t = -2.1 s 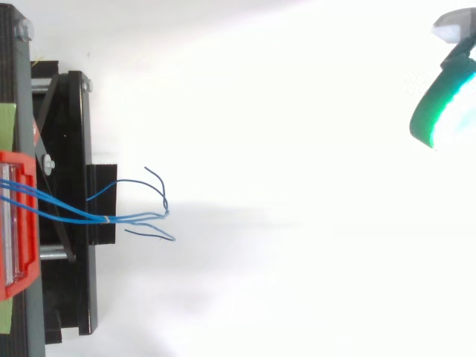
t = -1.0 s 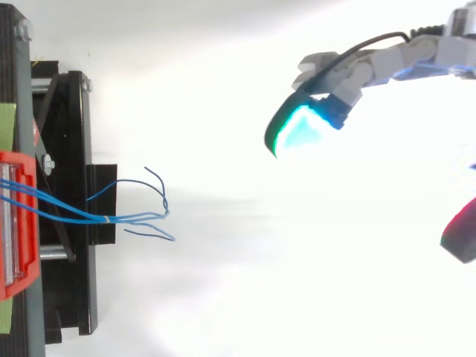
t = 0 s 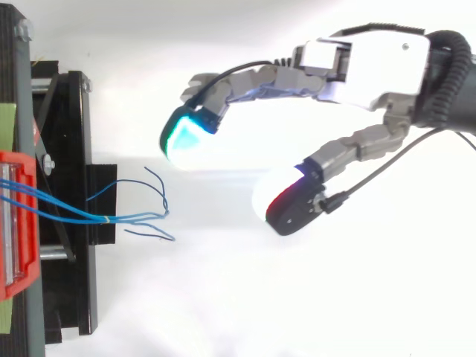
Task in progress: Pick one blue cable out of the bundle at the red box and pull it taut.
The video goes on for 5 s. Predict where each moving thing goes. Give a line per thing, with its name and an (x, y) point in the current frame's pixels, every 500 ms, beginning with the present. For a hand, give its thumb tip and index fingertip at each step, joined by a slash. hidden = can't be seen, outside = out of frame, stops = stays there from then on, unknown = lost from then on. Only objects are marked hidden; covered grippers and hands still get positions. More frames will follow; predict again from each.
blue cable: (100, 218) (100, 218) (100, 218) (100, 218) (113, 226) (120, 233) (117, 225) (114, 217) (109, 218) (103, 227) (97, 235)
blue cable: (100, 205) (100, 205) (100, 205) (100, 205) (115, 215) (125, 218) (120, 209) (114, 201) (108, 201) (102, 208) (95, 215)
blue cable: (98, 205) (98, 205) (98, 205) (98, 205) (111, 213) (118, 216) (114, 209) (110, 202) (105, 203) (99, 211) (94, 219)
robot hand: (264, 222)/(181, 167) (176, 251)/(103, 212) (161, 257)/(97, 223) (158, 258)/(97, 225) (155, 277)/(106, 243) (150, 276)/(125, 253) (146, 262)/(122, 241) (141, 248)/(118, 229) (135, 247)/(114, 227) (129, 255)/(109, 233) (123, 263)/(105, 239)

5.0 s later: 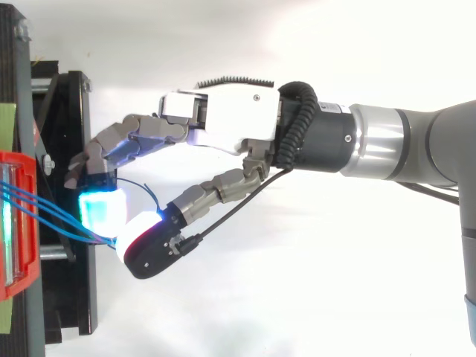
blue cable: (97, 235) (98, 233) (98, 231) (97, 224) (94, 214) (95, 219) (96, 224) (96, 225) (96, 226) (98, 227) (104, 228)
blue cable: (95, 215) (96, 213) (97, 212) (95, 204) (90, 193) (92, 197) (93, 201) (94, 206) (94, 207) (96, 208) (104, 211)
blue cable: (94, 219) (95, 216) (95, 214) (94, 207) (90, 197) (91, 201) (92, 205) (92, 209) (93, 210) (95, 211) (100, 213)
robot hand: (123, 263)/(105, 239) (115, 281)/(99, 257) (106, 299)/(93, 274) (101, 293)/(86, 267) (103, 258)/(82, 234) (107, 255)/(89, 236) (111, 253)/(95, 237) (116, 265)/(98, 243) (114, 273)/(98, 252) (109, 273)/(100, 259) (108, 273)/(104, 261)

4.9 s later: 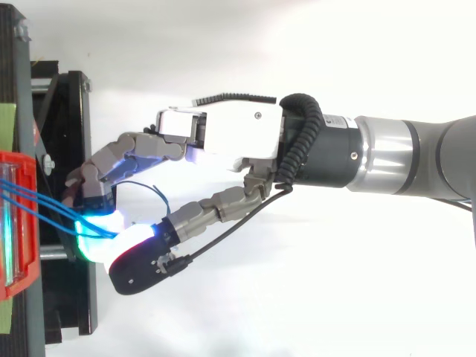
blue cable: (102, 229) (113, 225) (113, 219) (113, 213) (112, 209) (111, 206) (115, 202) (120, 193) (134, 196) (134, 193) (137, 190)
blue cable: (101, 210) (114, 213) (114, 205) (113, 198) (112, 193) (111, 191) (113, 189) (118, 183) (133, 175) (133, 179) (139, 181)
blue cable: (98, 213) (109, 213) (109, 206) (110, 200) (109, 196) (108, 193) (110, 191) (115, 186) (127, 181) stops
robot hand: (109, 274)/(105, 262) (106, 268)/(100, 256) (115, 266)/(108, 251) (122, 263)/(115, 247) (126, 259)/(120, 244) (128, 254)/(124, 243) (130, 247)/(130, 240) (138, 237)/(140, 229) (158, 237)/(155, 222) (160, 239)/(158, 221) (155, 231)/(157, 219)

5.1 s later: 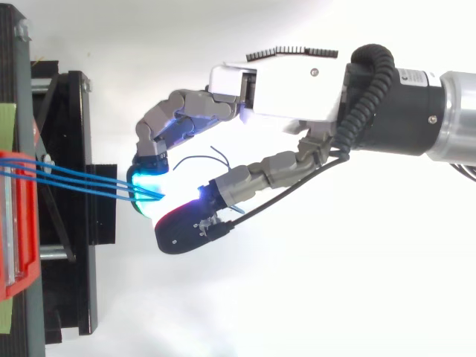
blue cable: (138, 189) (135, 193) (136, 193) (142, 197) (149, 201) (146, 207) (138, 210) (137, 210) (138, 211) (140, 213) (141, 214)
blue cable: (140, 181) (135, 176) (140, 178) (145, 184) (137, 185) (107, 204) (109, 202) (104, 204) (105, 203) stops
blue cable: (130, 184) (128, 182) (132, 184) (138, 188) (143, 191) (132, 195) (129, 195) (125, 197) (115, 200) (105, 204) (94, 207)
robot hand: (154, 230)/(157, 219) (167, 241)/(158, 219) (152, 228)/(160, 219) (155, 234)/(165, 220) (158, 240)/(166, 222) (162, 248)/(164, 226) (175, 256)/(161, 228) (155, 242)/(160, 228) (154, 242)/(157, 230) (153, 242)/(155, 231) (152, 242)/(152, 232)

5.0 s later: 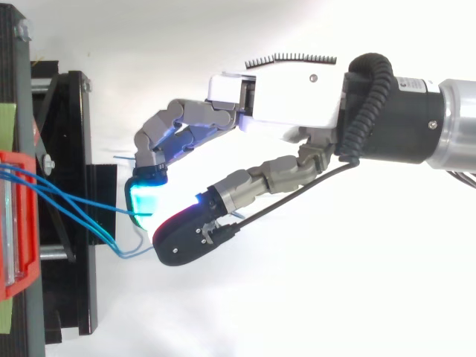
blue cable: (141, 214) (145, 212) (149, 208) (156, 201) (163, 196) (166, 199) (170, 200) stops
robot hand: (152, 242)/(152, 232) (149, 237)/(154, 232) (150, 234)/(158, 229) (162, 226)/(174, 222) (178, 218)/(193, 216) (179, 221)/(194, 219) (180, 223)/(196, 220) (184, 223)/(198, 222) stops

